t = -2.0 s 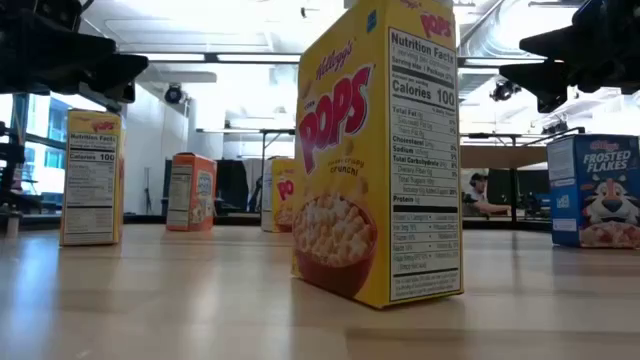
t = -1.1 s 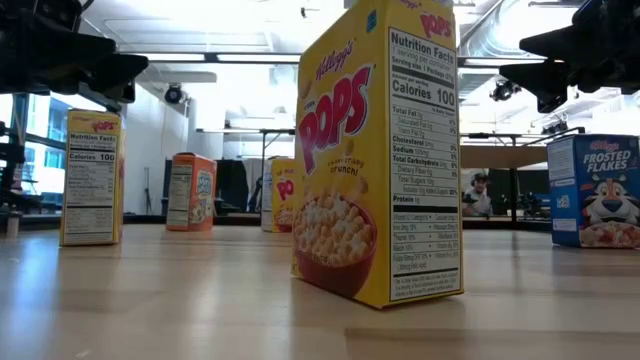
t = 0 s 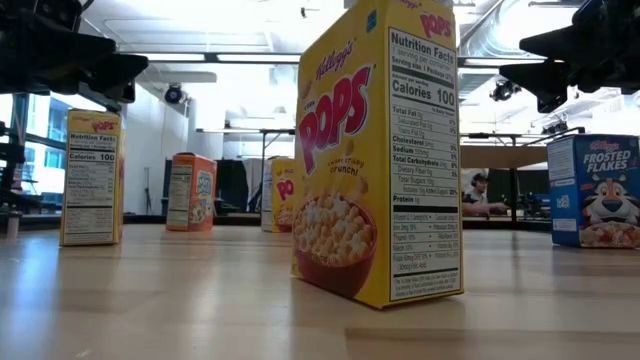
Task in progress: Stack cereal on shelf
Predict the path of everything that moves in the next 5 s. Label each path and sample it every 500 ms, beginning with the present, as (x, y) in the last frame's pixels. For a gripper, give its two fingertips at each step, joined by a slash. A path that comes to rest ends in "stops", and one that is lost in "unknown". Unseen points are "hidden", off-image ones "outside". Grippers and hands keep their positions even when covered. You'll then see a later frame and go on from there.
robot's right gripper: (518, 45)/(499, 69) (518, 45)/(499, 69) (518, 45)/(499, 69) (517, 46)/(499, 70) (517, 46)/(499, 70) (515, 48)/(498, 71) (511, 58)/(496, 79) (523, 5)/(503, 36) outside/(506, 2) (531, 5)/(516, 32) (573, 66)/(545, 81)

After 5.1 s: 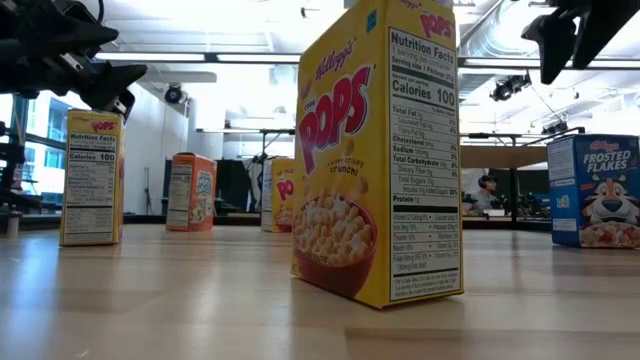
blue Frosted Flakes cereal box: (596, 191) (596, 191) (596, 191) (598, 191) (593, 177) (550, 115) (506, 56) (477, 21) (473, 27) (479, 62) (490, 95)
robot's left gripper: (145, 68)/(118, 37) (145, 68)/(118, 37) (145, 68)/(118, 37) (145, 68)/(118, 37) (145, 68)/(118, 37) (147, 69)/(121, 39) (154, 74)/(132, 46) stops
robot's right gripper: (574, 71)/(545, 85) (597, 116)/(564, 123) (610, 149)/(576, 150) (608, 158)/(584, 158) (605, 145)/(585, 148) (559, 85)/(546, 90) (514, 26)/(507, 31) (489, 2)/(487, 2) (485, 8)/(485, 3) (486, 51)/(483, 47) (496, 80)/(493, 79)

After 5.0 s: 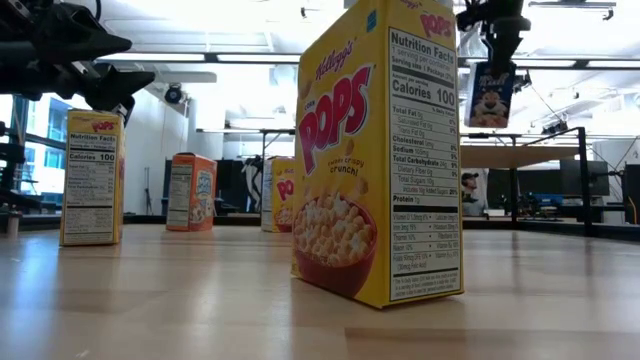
blue Frosted Flakes cereal box: (490, 95) (491, 116) (487, 122) stops
robot's right gripper: (496, 80)/(493, 79) (494, 100)/(491, 99) (488, 107)/(484, 106) (488, 109)/(484, 108) (487, 109)/(483, 109) (488, 108)/(484, 109) (490, 109)/(485, 108) (491, 109)/(487, 108) (496, 98)/(492, 97) (494, 74)/(493, 72) (489, 59)/(490, 65)

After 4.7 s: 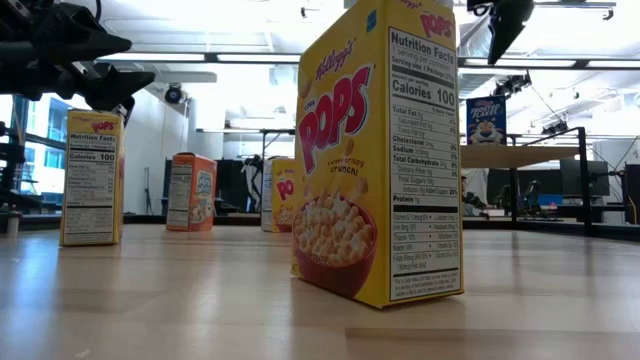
robot's right gripper: (491, 65)/(490, 65) (484, 56)/(488, 64) (476, 74)/(486, 81) (475, 91)/(484, 95) (475, 77)/(482, 84) (486, 39)/(494, 50) (515, 29)/(521, 43) (504, 85)/(509, 95) (489, 107)/(501, 107) (481, 116)/(497, 115) (485, 117)/(503, 115)

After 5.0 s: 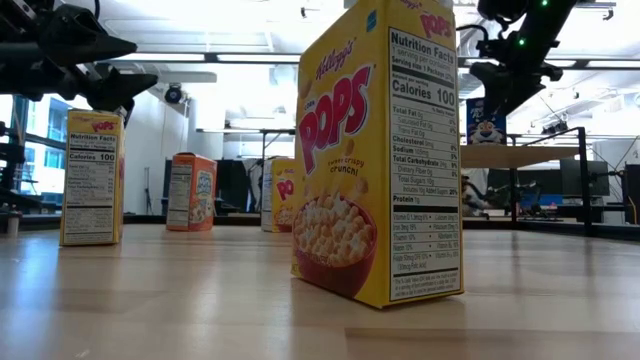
robot's left gripper: (157, 78)/(137, 50) (157, 78)/(137, 51) (157, 79)/(137, 51) (157, 78)/(137, 51) (158, 78)/(140, 50) (160, 37)/(141, 6) outside outside outside outside (200, 50)/(215, 45)
robot's right gripper: (485, 117)/(503, 115) (489, 119)/(507, 118) (482, 117)/(500, 116) (485, 124)/(503, 120) (476, 122)/(493, 122) (450, 77)/(463, 88) (440, 33)/(451, 47) (440, 29)/(451, 43) (442, 32)/(453, 45) (442, 32)/(453, 45) (446, 35)/(457, 49)

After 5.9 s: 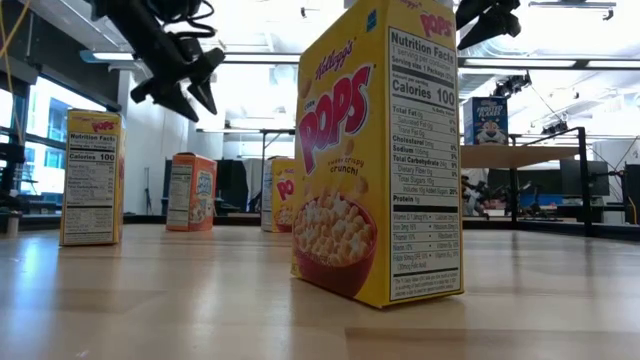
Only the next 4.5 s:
robot's left gripper: (200, 123)/(216, 117) (212, 127)/(226, 120) (215, 127)/(228, 119) (221, 123)/(234, 114) (244, 102)/(253, 89) (241, 106)/(251, 93) (231, 115)/(242, 103) (226, 110)/(238, 98) (197, 112)/(212, 103) (187, 135)/(205, 130)
robot's right gripper: (447, 36)/(457, 50) (448, 38)/(459, 51) (451, 40)/(461, 53) (454, 43)/(464, 55) (457, 45)/(467, 57) stops

